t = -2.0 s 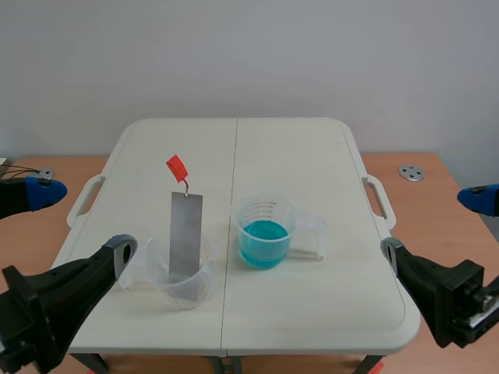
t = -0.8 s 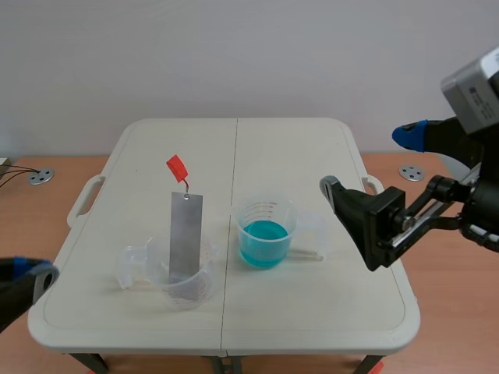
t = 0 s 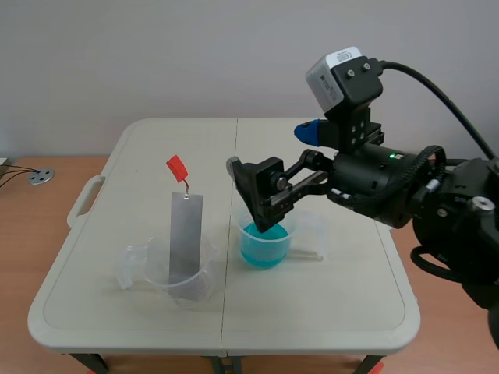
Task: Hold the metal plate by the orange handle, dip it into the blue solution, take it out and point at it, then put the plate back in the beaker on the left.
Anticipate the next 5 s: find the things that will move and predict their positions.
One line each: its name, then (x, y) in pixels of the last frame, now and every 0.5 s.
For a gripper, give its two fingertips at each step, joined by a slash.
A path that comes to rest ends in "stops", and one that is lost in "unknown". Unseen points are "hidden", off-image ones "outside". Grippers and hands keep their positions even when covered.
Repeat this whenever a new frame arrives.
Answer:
metal plate with orange handle: (185, 236) (185, 236) (185, 236) (185, 236) (185, 236) (184, 236) (178, 238) (169, 235) (166, 223) (150, 210) (152, 183)
robot's right gripper: (241, 163)/(303, 136) (195, 175)/(252, 154) (162, 175)/(218, 158) (141, 174)/(198, 158) (130, 182)/(188, 167) (139, 178)/(181, 168) (147, 177)/(163, 173) (138, 180)/(139, 179) (140, 164)/(141, 164) (115, 149)/(116, 148) (99, 110)/(100, 109)

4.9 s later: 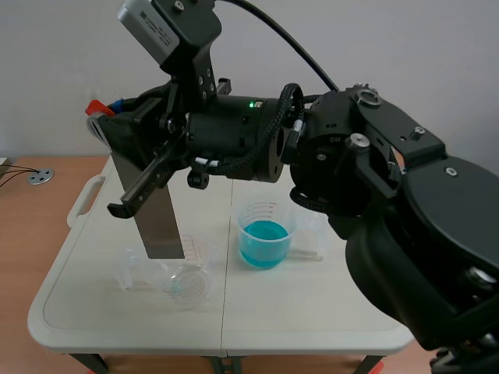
metal plate with orange handle: (144, 189) (181, 158) (218, 128) (245, 115) (266, 113) (273, 111) (278, 116) (278, 117) (275, 116) (272, 116) (276, 131)
robot's left gripper: outside outside outside outside outside (36, 254)/(36, 254) (171, 202)/(171, 202) (227, 198)/(227, 198) (233, 194)/(233, 194) (207, 183)/(207, 183) (70, 219)/(70, 219)
robot's right gripper: (102, 122)/(103, 121) (92, 70)/(94, 69) (184, 41)/(186, 41) (229, 16)/(230, 15) (247, 33)/(248, 33) (258, 33)/(259, 32) (264, 41)/(265, 40) (264, 41)/(265, 41) (264, 41)/(265, 41) (259, 39)/(260, 38) (266, 62)/(267, 61)

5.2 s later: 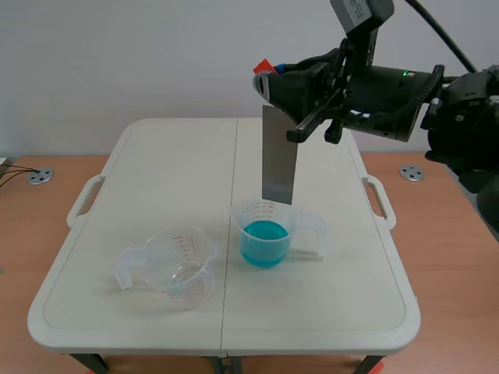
metal plate with orange handle: (278, 141) (278, 169) (274, 200) (273, 208) (273, 209) (274, 210) (274, 208) (273, 198) (273, 168) (265, 143) (266, 127)
robot's right gripper: (264, 80)/(265, 79) (266, 115)/(267, 114) (261, 149)/(262, 148) (260, 161)/(260, 161) (260, 162)/(260, 161) (260, 163)/(261, 163) (260, 162)/(261, 162) (259, 158)/(259, 157) (256, 115)/(256, 114) (238, 74)/(239, 73) (241, 42)/(242, 41)

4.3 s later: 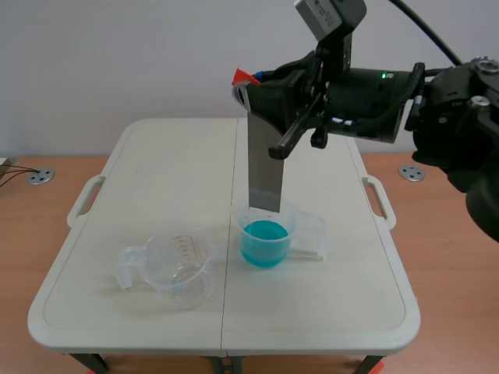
metal plate with orange handle: (264, 149) (265, 133) (266, 116) (267, 107) (267, 107) (267, 106) (267, 106) (266, 105) (247, 105) (207, 108) (151, 117)
robot's left gripper: outside outside (32, 233)/(32, 233) (161, 192)/(161, 192) (200, 174)/(200, 174) (207, 192)/(207, 192) (223, 185)/(223, 185) (149, 196)/(149, 196) outside outside outside
robot's right gripper: (244, 88)/(245, 87) (234, 49)/(235, 48) (243, 32)/(243, 32) (243, 33)/(243, 32) (243, 33)/(244, 32) (243, 33)/(244, 32) (243, 33)/(244, 32) (242, 32)/(243, 32) (229, 22)/(230, 22) (168, 30)/(169, 30) (99, 37)/(101, 36)

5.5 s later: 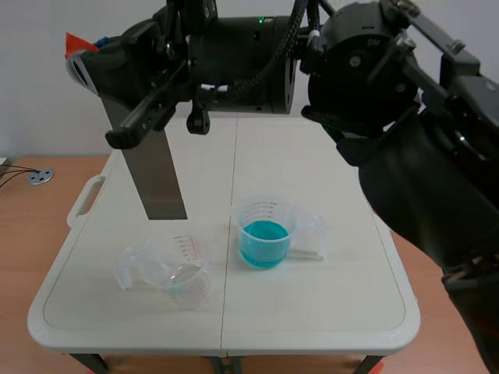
metal plate with orange handle: (140, 138) (159, 175) (172, 209) (162, 228) (157, 243) (168, 247) (179, 240) (185, 237) stops
robot's left gripper: outside outside outside outside outside outside outside outside outside (31, 219)/(111, 254) (93, 176)/(162, 217)
robot's right gripper: (83, 64)/(84, 63) (103, 108)/(104, 107) (135, 159)/(136, 158) (134, 183)/(135, 182) (111, 194)/(112, 193) (123, 211)/(126, 209) (119, 185)/(155, 167) (144, 139)/(192, 122) (232, 110)/(277, 96) (329, 119)/(371, 104) (353, 151)/(401, 129)

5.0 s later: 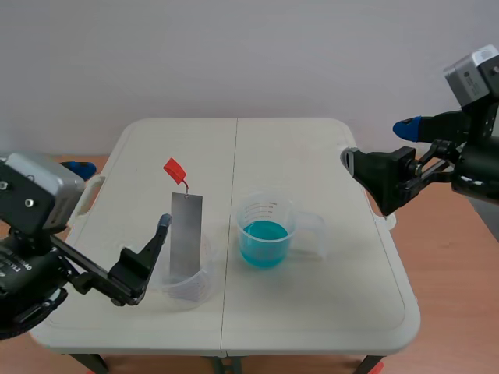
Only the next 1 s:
robot's left gripper: (93, 176)/(162, 217) (98, 166)/(165, 206) (97, 165)/(165, 208)
robot's right gripper: (353, 151)/(401, 129) (335, 184)/(398, 152) (337, 201)/(407, 165)

